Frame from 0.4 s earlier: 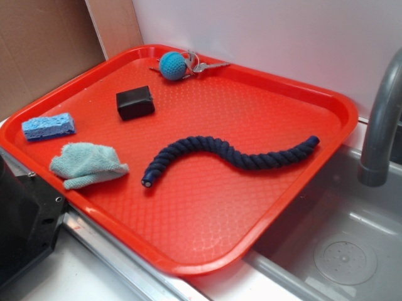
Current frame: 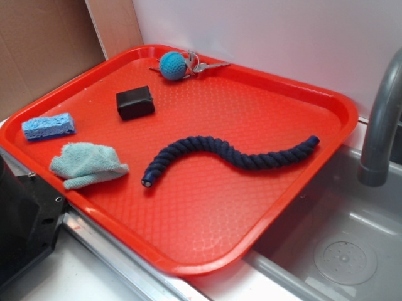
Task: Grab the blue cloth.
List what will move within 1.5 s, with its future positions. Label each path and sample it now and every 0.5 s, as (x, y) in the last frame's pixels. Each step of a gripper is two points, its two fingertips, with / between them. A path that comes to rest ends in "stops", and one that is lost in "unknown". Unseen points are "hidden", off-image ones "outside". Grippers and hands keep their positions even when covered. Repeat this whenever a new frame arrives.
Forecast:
light blue cloth: (88, 165) (88, 165) (88, 169) (92, 174)
robot's right gripper: outside (53, 65)/(84, 85) (81, 135)/(100, 162) (102, 161)/(115, 192)

